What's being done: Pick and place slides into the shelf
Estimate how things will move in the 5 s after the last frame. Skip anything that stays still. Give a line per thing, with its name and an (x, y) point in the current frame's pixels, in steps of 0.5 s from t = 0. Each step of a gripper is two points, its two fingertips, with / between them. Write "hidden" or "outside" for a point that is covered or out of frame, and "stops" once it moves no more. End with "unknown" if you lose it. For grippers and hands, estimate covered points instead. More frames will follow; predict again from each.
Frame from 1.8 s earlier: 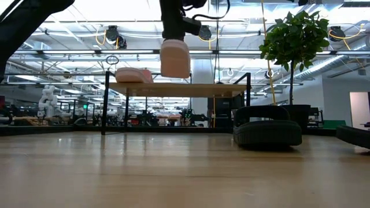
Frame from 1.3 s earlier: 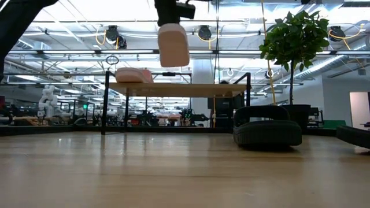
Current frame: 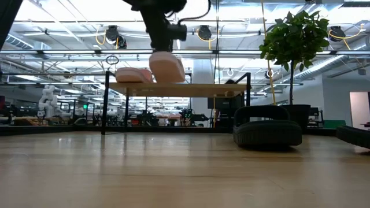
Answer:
pink slide sandal: (167, 68) (165, 71) (165, 71) (164, 71) (163, 72) (162, 75) stops
robot's left gripper: (171, 65)/(171, 65) (169, 70)/(169, 70) (169, 71)/(169, 71) (166, 73)/(166, 73) (166, 73)/(166, 73) (165, 77)/(165, 77) (165, 77)/(165, 77) (166, 74)/(166, 74) stops

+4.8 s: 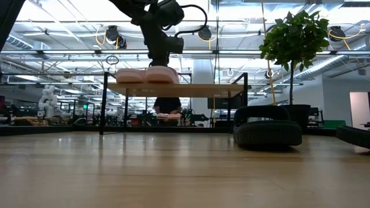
robot's left gripper: (166, 74)/(166, 74) (165, 74)/(165, 74) (165, 74)/(165, 75) (164, 73)/(164, 76) (164, 72)/(164, 75) (166, 72)/(165, 75) (168, 71)/(168, 74) (169, 59)/(169, 62) (166, 28)/(166, 30) outside outside
robot's right gripper: outside outside outside outside outside outside outside outside outside outside (294, 34)/(280, 52)

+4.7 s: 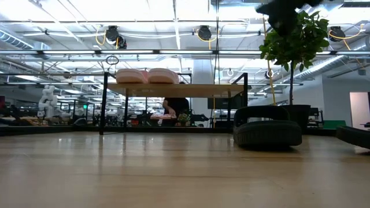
black slide sandal: (267, 127) (267, 127) (267, 127) (268, 127) (269, 127) (267, 111) (254, 49) (214, 7) (202, 22) (199, 40) (196, 57)
robot's left gripper: outside outside outside outside outside outside (126, 5)/(128, 0) (103, 14)/(105, 11) (104, 19)/(106, 18) (103, 25)/(104, 26) (107, 29)/(108, 30)
robot's right gripper: outside/(260, 10) (292, 53)/(279, 66) (288, 97)/(278, 98) (276, 113)/(270, 110) (273, 111)/(270, 109) (270, 109)/(269, 109) (245, 38)/(245, 38) outside (207, 24)/(207, 24) (199, 47)/(199, 47) (201, 52)/(201, 52)

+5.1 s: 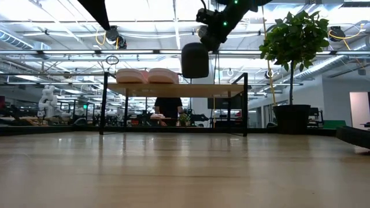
black slide sandal: (195, 61) (193, 65) (193, 69) (192, 69) (193, 71) stops
robot's right gripper: (200, 53)/(200, 53) (198, 58)/(198, 58) (198, 59)/(198, 59) (197, 61)/(197, 61) (199, 62)/(199, 62) (197, 61)/(197, 61) (199, 65)/(199, 65) (197, 65)/(197, 65) (198, 66)/(198, 66) stops

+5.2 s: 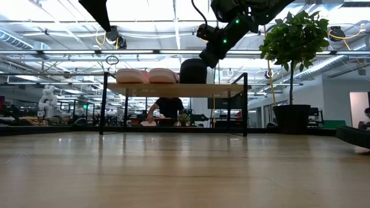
robot's right gripper: (198, 68)/(198, 68) (198, 69)/(198, 69) (195, 73)/(195, 73) (196, 75)/(196, 73) (194, 75)/(196, 72) (195, 65)/(197, 61) (224, 24)/(222, 20) outside outside outside outside

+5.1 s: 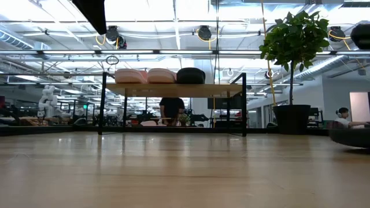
black slide sandal: (363, 136) (315, 22) (240, 13) (225, 33) (224, 45) (220, 58) (219, 58) (219, 54) (218, 57) (220, 68) (222, 68)
robot's left gripper: (103, 35)/(104, 35) (104, 34)/(106, 34) (103, 33)/(104, 34) (111, 35)/(111, 37) (112, 41)/(112, 43) stops
robot's right gripper: outside (310, 12)/(310, 12) (234, 6)/(234, 6) (225, 28)/(225, 28) (226, 36)/(226, 36) (224, 51)/(224, 51) (222, 59)/(222, 59) (224, 53)/(224, 53) (225, 56)/(225, 56) (224, 66)/(224, 66) (225, 66)/(225, 66)

